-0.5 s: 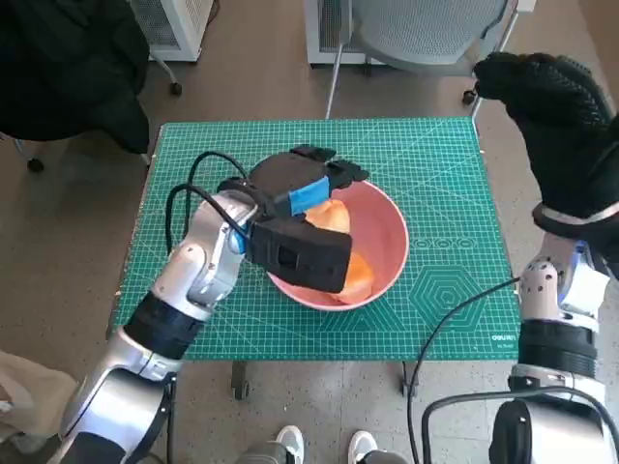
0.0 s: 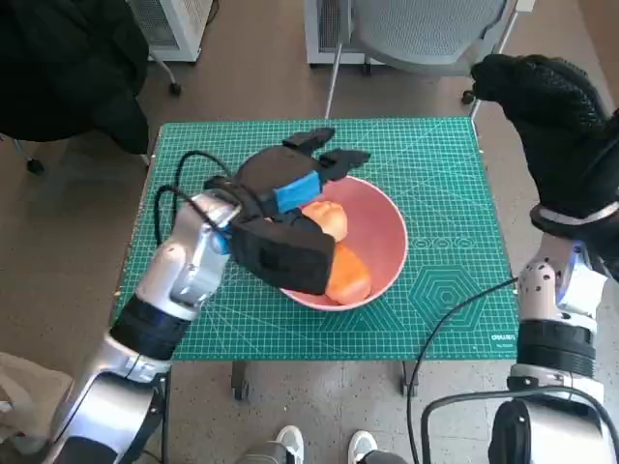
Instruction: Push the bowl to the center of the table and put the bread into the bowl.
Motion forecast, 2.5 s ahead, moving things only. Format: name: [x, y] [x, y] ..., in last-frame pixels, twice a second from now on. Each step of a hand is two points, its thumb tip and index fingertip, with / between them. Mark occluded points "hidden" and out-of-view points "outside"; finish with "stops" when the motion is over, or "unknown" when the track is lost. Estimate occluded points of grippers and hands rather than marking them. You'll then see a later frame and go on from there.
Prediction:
left black-gloved robot hand: [318, 229]/[368, 156] [315, 204]/[352, 110] [255, 151]/[255, 43] [219, 134]/[208, 24] [209, 136]/[205, 29] [207, 136]/[210, 30]
right black-gloved robot hand: [617, 102]/[475, 72] [617, 97]/[471, 72] [617, 81]/[463, 58] [610, 71]/[455, 49] [598, 62]/[447, 41] [586, 55]/[440, 35]

